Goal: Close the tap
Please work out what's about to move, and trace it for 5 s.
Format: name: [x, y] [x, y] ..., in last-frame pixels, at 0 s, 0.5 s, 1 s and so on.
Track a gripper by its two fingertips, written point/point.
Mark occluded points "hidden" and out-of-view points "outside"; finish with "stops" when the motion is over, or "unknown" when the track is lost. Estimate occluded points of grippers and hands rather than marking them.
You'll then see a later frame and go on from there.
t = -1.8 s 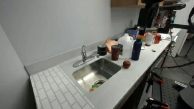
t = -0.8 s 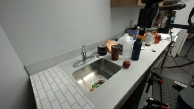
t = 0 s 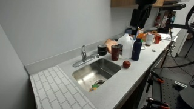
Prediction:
gripper: [141, 27]/[134, 34] [132, 29]/[124, 35] [128, 30]/[120, 35] [128, 30]/[120, 35] [127, 30]/[120, 35] [114, 30]/[106, 33] [101, 32]/[93, 35] [93, 35]/[86, 38] [91, 34]/[83, 37] [91, 34]/[83, 38] [88, 38]/[81, 41]

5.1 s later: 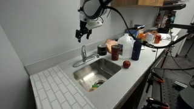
chrome tap handle: [83, 50] [83, 50] [83, 50] [83, 50] [83, 50] [84, 51] [85, 52] [86, 53] stops
gripper: [87, 39]/[80, 42] [83, 42]/[75, 45] [81, 43]/[74, 47] [82, 46]/[74, 49] [82, 47]/[75, 50] [84, 49]/[76, 52] [87, 51]/[79, 55] [89, 53]/[81, 57] [88, 53]/[81, 57] [85, 49]/[78, 52] [86, 40]/[78, 43]

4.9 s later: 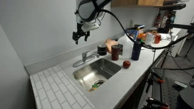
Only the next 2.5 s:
gripper: [85, 41]/[77, 44] [91, 37]/[83, 40] [96, 39]/[88, 42] [100, 39]/[91, 42] [101, 37]/[93, 40] [102, 37]/[93, 40]

